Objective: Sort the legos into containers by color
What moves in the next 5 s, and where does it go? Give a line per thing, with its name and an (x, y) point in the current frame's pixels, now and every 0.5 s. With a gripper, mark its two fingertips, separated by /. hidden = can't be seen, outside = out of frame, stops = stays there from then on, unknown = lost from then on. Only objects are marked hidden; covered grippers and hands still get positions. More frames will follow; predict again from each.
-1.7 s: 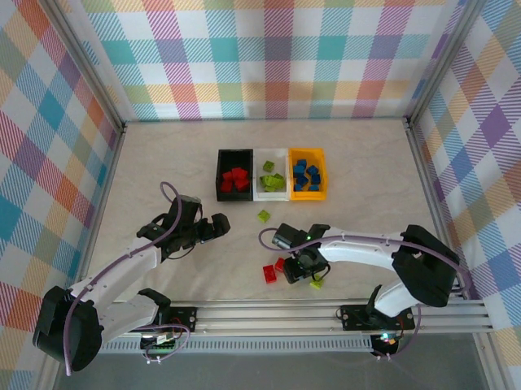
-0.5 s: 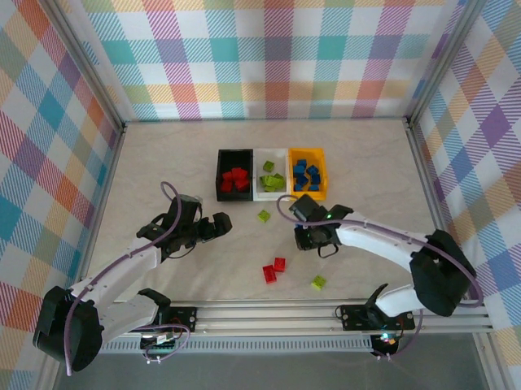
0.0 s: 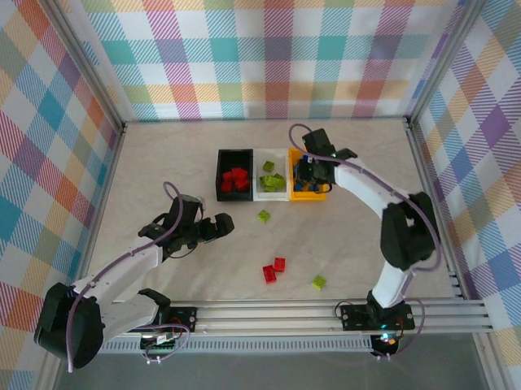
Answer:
small red lego brick: (279, 264) (279, 264) (279, 264) hidden hidden hidden hidden (230, 177) stops
robot's left gripper: (206, 235)/(229, 225) (215, 237)/(238, 229) (253, 240)/(274, 243) (269, 248)/(286, 257) (271, 257)/(285, 266) (273, 258)/(282, 263) (230, 193)/(239, 193) (227, 167)/(235, 165) (219, 171)/(240, 167) (206, 194)/(231, 184) (196, 224)/(221, 213)
robot's right gripper: (302, 175)/(310, 176) (294, 163)/(312, 166) (301, 188)/(319, 191) (306, 194)/(324, 196) (307, 192)/(326, 195) (309, 191)/(327, 194) (309, 192)/(327, 195) (308, 193)/(326, 196) (307, 194)/(326, 196) (270, 221)/(288, 217) (257, 215)/(273, 209)

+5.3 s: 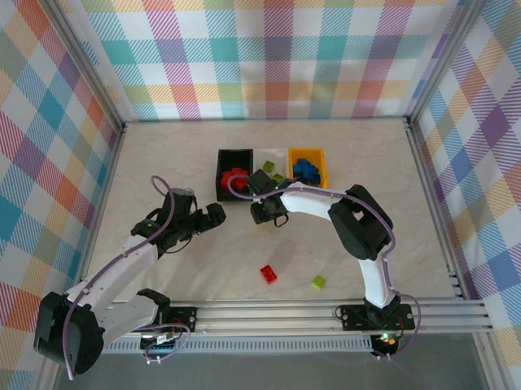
robot's left gripper: (195, 225)/(219, 213) (195, 224)/(219, 212) (200, 224)/(224, 212) (207, 227)/(230, 217) (250, 258)/(273, 266) (255, 268)/(276, 280) (256, 266)/(270, 275) (240, 239)/(253, 243) (221, 177)/(234, 175) (228, 164)/(243, 161) (221, 172)/(247, 166)
robot's right gripper: (258, 217)/(270, 212) (261, 191)/(269, 188) (263, 163)/(272, 162) (265, 167)/(283, 165) (289, 203)/(309, 201) (295, 205)/(315, 203) (297, 202)/(318, 201) (298, 203)/(319, 201) (300, 201)/(321, 200) (305, 209)/(325, 207) (307, 232)/(328, 232)

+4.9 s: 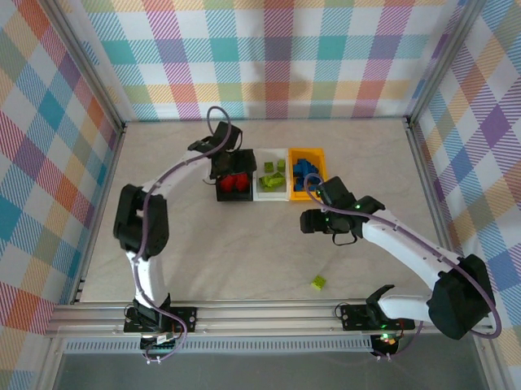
green lego brick: (318, 282) (318, 282) (318, 282) (319, 282) hidden (269, 166) (266, 172) stops
robot's left gripper: (222, 170)/(249, 165) (215, 206)/(241, 198) (210, 214)/(235, 206) (206, 216)/(232, 208) (194, 218)/(220, 208) (177, 214)/(202, 201) (155, 201)/(181, 187) (157, 200)/(184, 194) (163, 193)/(190, 190) stops
robot's right gripper: (306, 224)/(328, 224) (307, 269)/(329, 268) (309, 284)/(328, 282) (308, 279)/(320, 278) (267, 186)/(277, 186) (262, 154)/(279, 154) (273, 151)/(301, 152) (306, 168)/(335, 170) (341, 178)/(371, 181) (346, 193)/(373, 195) (348, 186)/(375, 188)

